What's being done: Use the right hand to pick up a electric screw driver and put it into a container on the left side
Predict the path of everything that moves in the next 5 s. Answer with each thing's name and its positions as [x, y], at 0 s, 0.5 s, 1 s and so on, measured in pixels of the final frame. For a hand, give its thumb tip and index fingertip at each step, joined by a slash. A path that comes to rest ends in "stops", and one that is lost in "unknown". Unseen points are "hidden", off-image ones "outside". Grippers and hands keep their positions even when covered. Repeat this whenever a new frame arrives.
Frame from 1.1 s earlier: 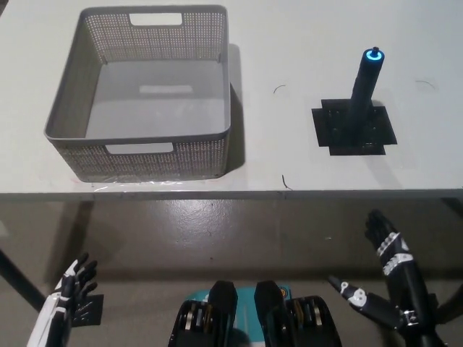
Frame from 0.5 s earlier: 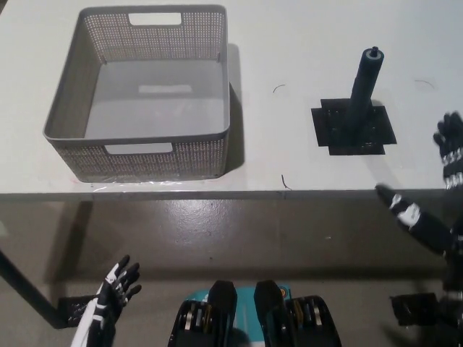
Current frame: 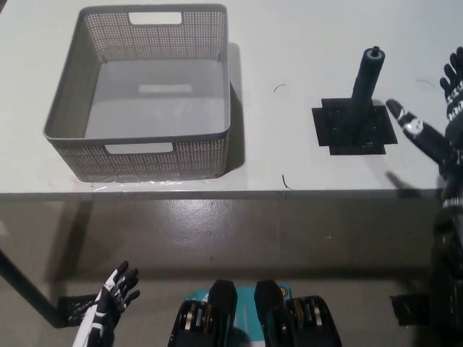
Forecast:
black electric screwdriver: [365, 90] [365, 90] [365, 90] [365, 90] [365, 90] [365, 89] [364, 91] [359, 99] [353, 79] [325, 12] [240, 2]
right robot hand: [388, 101]/[461, 48] [376, 69]/[434, 34] [357, 64]/[405, 42] [344, 69]/[389, 50] [340, 70]/[382, 56] [336, 69]/[367, 64] [336, 66]/[348, 70] [339, 68]/[341, 69] [334, 54]/[332, 49] [302, 0]/[302, 0] [212, 0]/[213, 0]

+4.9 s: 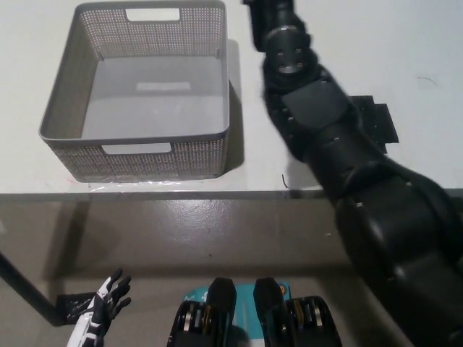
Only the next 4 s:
black electric screwdriver: [257, 0] [171, 12] [172, 53] [183, 93] [173, 106] [188, 99] [194, 96] [191, 98] [187, 100]
left robot hand: [97, 294]/[121, 269] [100, 294]/[125, 269] [103, 291]/[128, 265] [107, 287]/[133, 261] [112, 285]/[137, 258] [114, 282]/[139, 256] [114, 284]/[139, 258] [101, 282]/[126, 256] [82, 276]/[108, 251]
right robot hand: [230, 0]/[231, 0] [138, 0]/[143, 0] [145, 25]/[153, 9] [160, 70]/[177, 44] [145, 68]/[180, 35] [171, 13]/[209, 7] [222, 24]/[269, 0] [309, 161]/[359, 104] [349, 260]/[398, 207]

